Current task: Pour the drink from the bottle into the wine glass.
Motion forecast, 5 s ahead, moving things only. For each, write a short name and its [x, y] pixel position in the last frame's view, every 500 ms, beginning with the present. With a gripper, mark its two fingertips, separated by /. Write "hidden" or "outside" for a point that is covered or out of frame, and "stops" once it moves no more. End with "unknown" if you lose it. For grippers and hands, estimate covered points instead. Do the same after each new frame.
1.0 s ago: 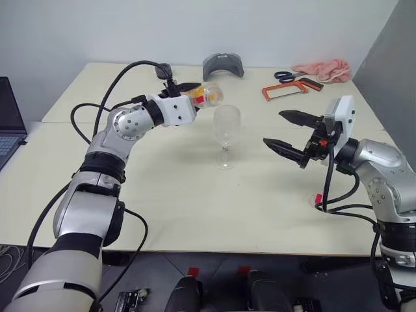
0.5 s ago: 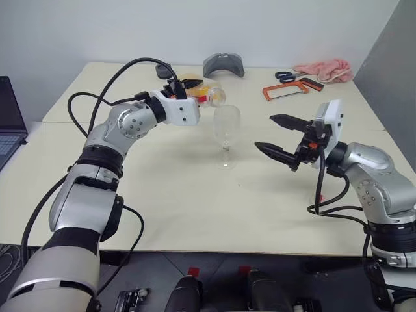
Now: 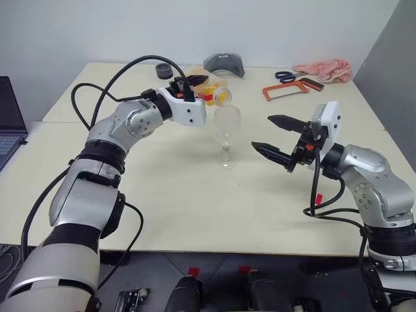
clear plastic juice bottle: [207, 85] [206, 81] [204, 74] [202, 73] [200, 70] [201, 68] [201, 67] [202, 66] [185, 84] [163, 107] [144, 127]
left gripper: [209, 77]/[202, 99] [209, 73]/[202, 95] [210, 66]/[202, 89] [207, 66]/[200, 88] [207, 63]/[199, 86] [208, 62]/[199, 84] [209, 60]/[200, 83] [209, 58]/[201, 81] [192, 78]/[179, 94] [171, 104]/[152, 110] [152, 124]/[130, 123]
right gripper: [267, 118]/[251, 143] [267, 120]/[251, 145] [266, 125]/[250, 149] [264, 125]/[248, 148] [272, 116]/[254, 140] [275, 112]/[258, 137] [273, 114]/[256, 139] [270, 116]/[254, 141] [254, 125]/[238, 150] [233, 135]/[217, 162] [216, 144]/[199, 171]

